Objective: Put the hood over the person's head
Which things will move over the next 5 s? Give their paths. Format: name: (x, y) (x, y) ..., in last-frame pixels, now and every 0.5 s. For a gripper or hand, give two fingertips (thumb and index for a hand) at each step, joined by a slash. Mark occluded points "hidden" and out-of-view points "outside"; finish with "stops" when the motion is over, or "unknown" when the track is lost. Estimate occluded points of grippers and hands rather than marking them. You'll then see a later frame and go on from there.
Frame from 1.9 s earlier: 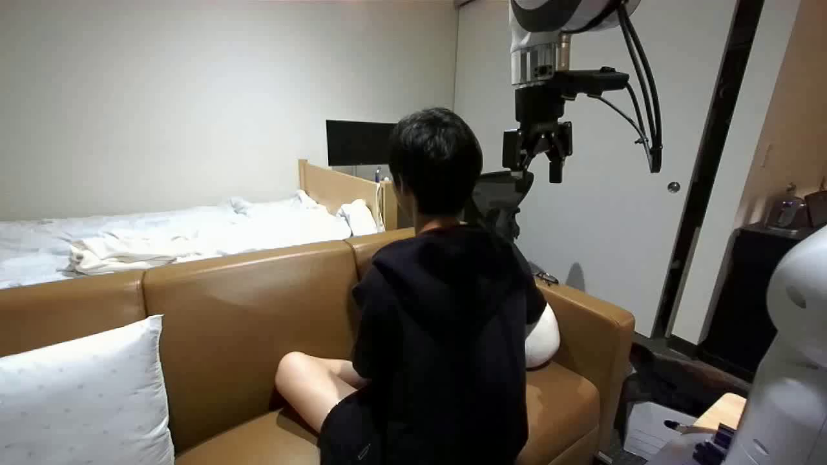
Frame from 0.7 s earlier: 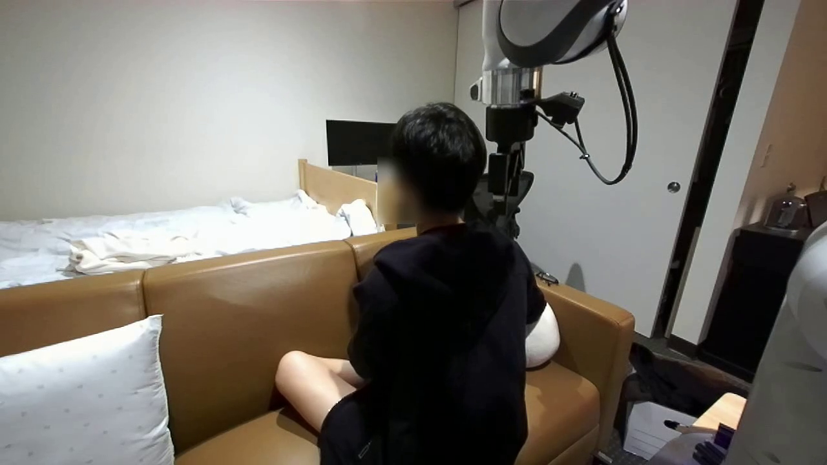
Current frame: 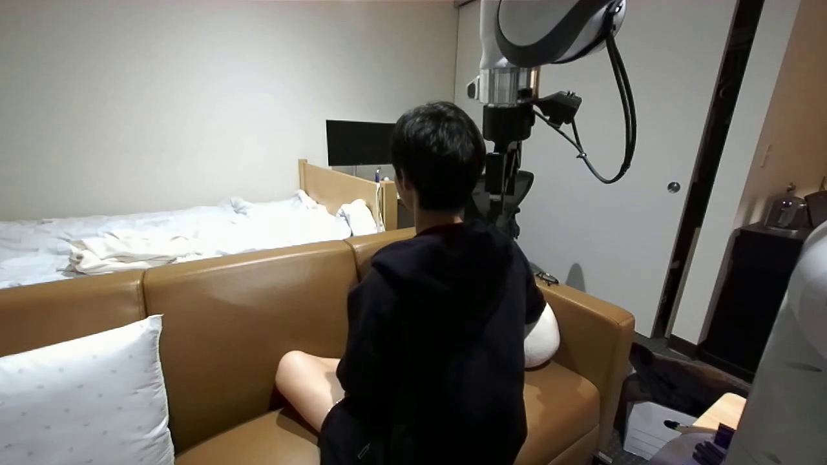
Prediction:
human hand: outside outside outside outside (374, 269)/(367, 259) (366, 256)/(357, 246) outside outside outside outside outside
gripper: (509, 195)/(497, 212) (486, 205)/(484, 226) (490, 220)/(496, 241) (494, 230)/(502, 250) (494, 239)/(501, 256) (492, 243)/(495, 251) (491, 238)/(495, 250) (491, 238)/(495, 250) (490, 236)/(496, 251) (486, 230)/(494, 251) (476, 217)/(483, 240)

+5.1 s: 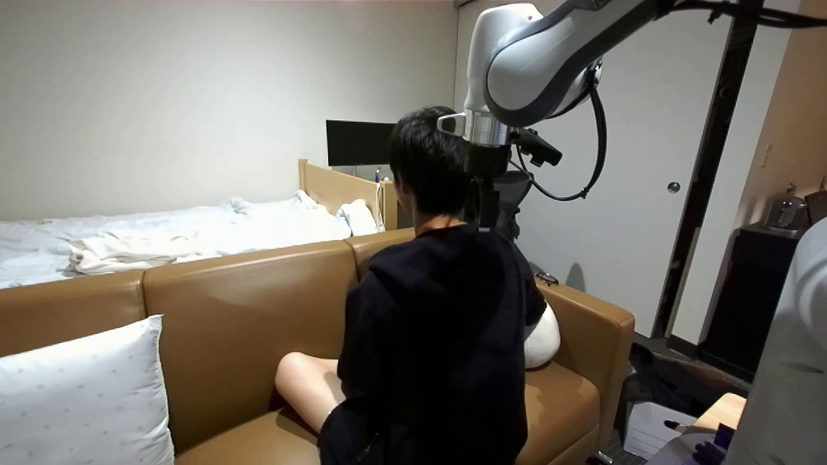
black hood: (452, 275) (451, 277) (450, 279) (450, 280) (451, 279) (451, 279) (451, 278) (451, 276) (453, 267) (456, 253) (459, 236)
gripper: (473, 219)/(481, 241) (460, 249)/(469, 271) (458, 252)/(467, 274) (458, 237)/(466, 259) (463, 232)/(471, 254) (467, 239)/(473, 257) (469, 249)/(472, 257) (471, 251)/(471, 252) (476, 231)/(476, 232) (482, 206)/(482, 206) (487, 185)/(487, 186)

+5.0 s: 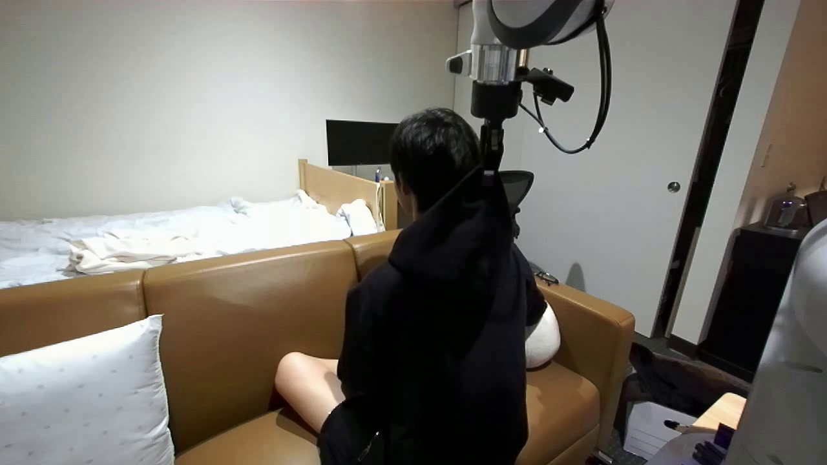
black hood: (459, 236) (462, 215) (456, 204) (453, 210) (452, 211) (453, 203) (454, 193) (455, 184) (464, 171) (478, 172) (484, 175)
gripper: (487, 185)/(487, 186) (489, 148)/(489, 148) (474, 138)/(474, 138) (464, 149)/(464, 150) (466, 151)/(466, 151) (469, 134)/(468, 135) (465, 118)/(464, 119) (461, 107)/(461, 108) (476, 86)/(476, 87) (499, 94)/(499, 94) (505, 104)/(504, 105)

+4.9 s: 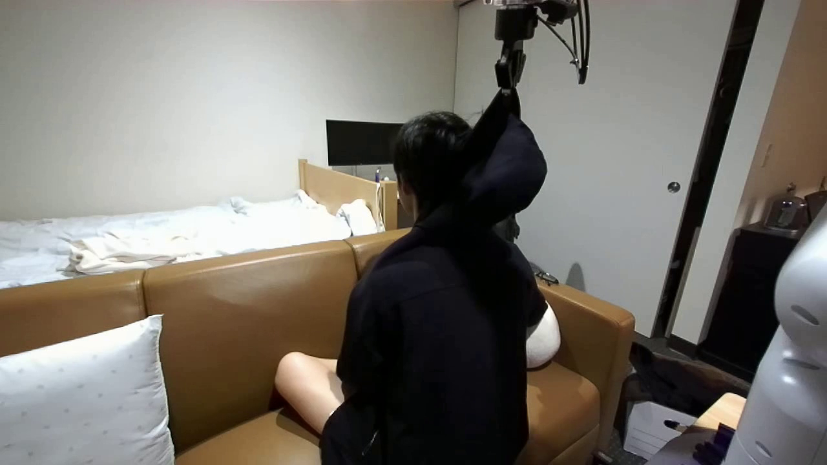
black hood: (486, 177) (471, 164) (447, 167) (448, 169) (457, 171) (459, 172) (455, 173) (453, 173) (451, 175) (450, 177) (457, 183)
gripper: (508, 106)/(508, 106) (472, 93)/(472, 93) (432, 96)/(431, 97) (442, 107)/(442, 107) (472, 114)/(472, 115) (469, 115)/(468, 116) (454, 118)/(453, 118) (450, 119)/(449, 119) (446, 122)/(445, 122) (444, 123)/(444, 123) (469, 112)/(468, 112)

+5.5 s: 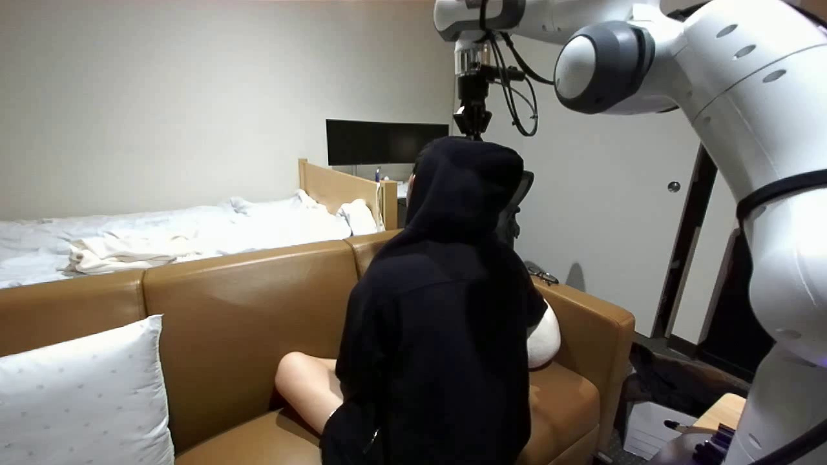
gripper: (475, 150)/(474, 150) (472, 157)/(471, 157) (469, 141)/(468, 141) (461, 145)/(461, 145) (461, 151)/(460, 151) (469, 148)/(457, 150) (476, 134)/(454, 136) (483, 116)/(460, 116) (478, 108)/(454, 107) (474, 108)/(450, 107) (468, 108)/(444, 106)

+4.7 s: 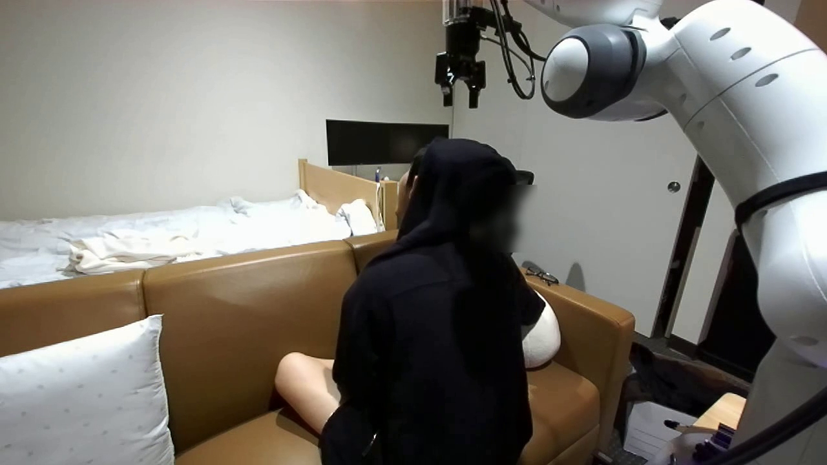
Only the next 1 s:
black hood: (457, 191) (453, 189) (432, 198)
gripper: (474, 108)/(450, 107) (459, 107)/(436, 104) (444, 106)/(423, 102)

